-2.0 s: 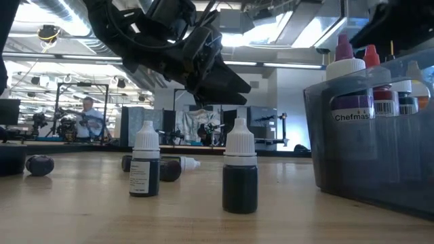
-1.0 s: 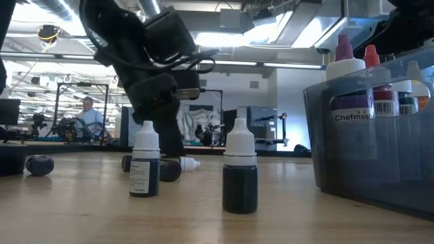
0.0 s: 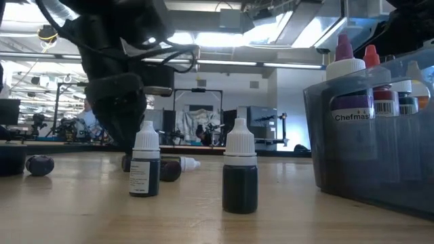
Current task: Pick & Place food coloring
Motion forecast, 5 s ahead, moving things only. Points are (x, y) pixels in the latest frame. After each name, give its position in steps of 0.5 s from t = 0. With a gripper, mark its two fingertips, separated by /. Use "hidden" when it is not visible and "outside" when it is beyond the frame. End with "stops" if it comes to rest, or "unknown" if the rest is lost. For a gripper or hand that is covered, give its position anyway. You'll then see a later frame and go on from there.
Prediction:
small white-capped food coloring bottle: (127, 161) (125, 161) (188, 127) hidden hidden hidden hidden hidden hidden hidden hidden
robot's left gripper: (141, 163)/(142, 164) (139, 164)/(138, 165) (199, 128)/(199, 128) (279, 21)/(279, 16) outside outside outside outside outside outside outside
robot's right gripper: (352, 53)/(347, 54) (352, 53)/(347, 54) (352, 53)/(347, 54) (352, 53)/(347, 54) (344, 25)/(338, 31) outside outside outside outside outside outside

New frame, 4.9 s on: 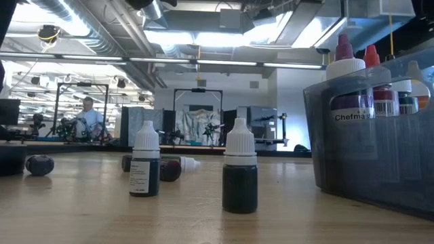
robot's left gripper: outside outside outside outside outside (281, 24)/(285, 23) (276, 35)/(279, 35) (271, 44)/(273, 45) stops

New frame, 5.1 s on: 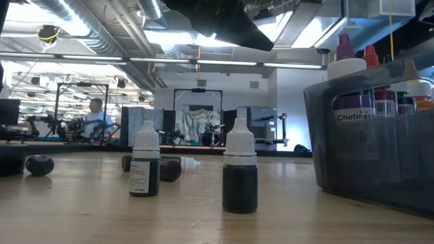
small white-capped food coloring bottle: (178, 163) (178, 163) (178, 163) (178, 163) (178, 163) (178, 163) (178, 163) (178, 163) (178, 163) (178, 163) (190, 156)
robot's left gripper: (269, 47)/(271, 48) (268, 47)/(271, 48) (265, 51)/(266, 53) (240, 79)/(242, 82) (241, 81)/(246, 81) (255, 77)/(258, 69) (237, 103)/(238, 96) (242, 99)/(244, 91) (225, 109)/(223, 100) (208, 135)/(208, 132) (192, 154)/(190, 153)
robot's right gripper: outside outside outside (405, 3)/(388, 10) (388, 24)/(376, 29) (387, 27)/(375, 31) (387, 28)/(375, 32) (388, 28)/(375, 32) (387, 28)/(375, 32) (387, 27)/(375, 32) (387, 33)/(375, 36)

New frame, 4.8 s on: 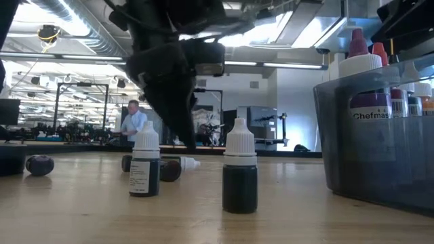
small white-capped food coloring bottle: (178, 163) (208, 144) (238, 125) (267, 106) (298, 60) (317, 25) (316, 28) (315, 30) (315, 33) (312, 38) (311, 36)
robot's left gripper: (194, 147)/(192, 146) (185, 170)/(182, 171) (186, 169)/(184, 170) (272, 106)/(274, 105) (305, 58)/(306, 54) (323, 25)/(323, 18) (322, 28)/(323, 19) (322, 28)/(322, 19) (322, 29)/(322, 20) (320, 33)/(320, 25) (319, 32)/(319, 17)
robot's right gripper: (387, 30)/(375, 34) (387, 35)/(374, 38) (382, 34)/(371, 37) (374, 14)/(363, 19) outside outside outside (330, 16)/(310, 19) (324, 22)/(311, 24) (317, 27)/(312, 27) (317, 24)/(312, 24)

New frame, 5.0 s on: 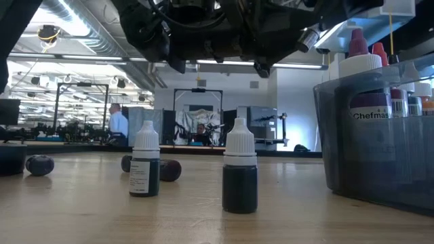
robot's left gripper: (319, 32)/(319, 17) (308, 39)/(301, 18) (303, 57)/(298, 38) (302, 60)/(297, 40) (302, 60)/(297, 41) (301, 64)/(296, 45) (300, 68)/(295, 48) (300, 68)/(295, 48) (302, 55)/(298, 34) (305, 43)/(295, 14) (303, 55)/(296, 24)
robot's right gripper: (317, 24)/(312, 24) outside outside outside outside outside outside outside outside outside (411, 57)/(407, 59)

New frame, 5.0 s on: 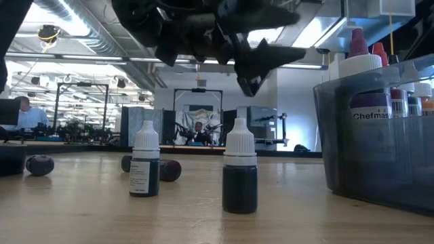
small dark food coloring bottle: (137, 163) (137, 163) (137, 163) (137, 163) (135, 163) (137, 162) (192, 133) (305, 37) (331, 8) (332, 1) (332, 0)
robot's left gripper: (303, 55)/(296, 24) (211, 145)/(220, 138) (167, 157)/(179, 153) (145, 158)/(155, 158) (151, 161)/(157, 162) (140, 169)/(140, 171) (196, 143)/(198, 142) (328, 30)/(330, 23) (343, 3)/outside outside outside
robot's right gripper: (411, 57)/(407, 59) (401, 78)/(397, 78) (401, 78)/(398, 78) (401, 78)/(398, 78) (401, 78)/(398, 78) (401, 78)/(397, 78) (399, 75)/(394, 74) (375, 22)/(371, 25) outside outside outside

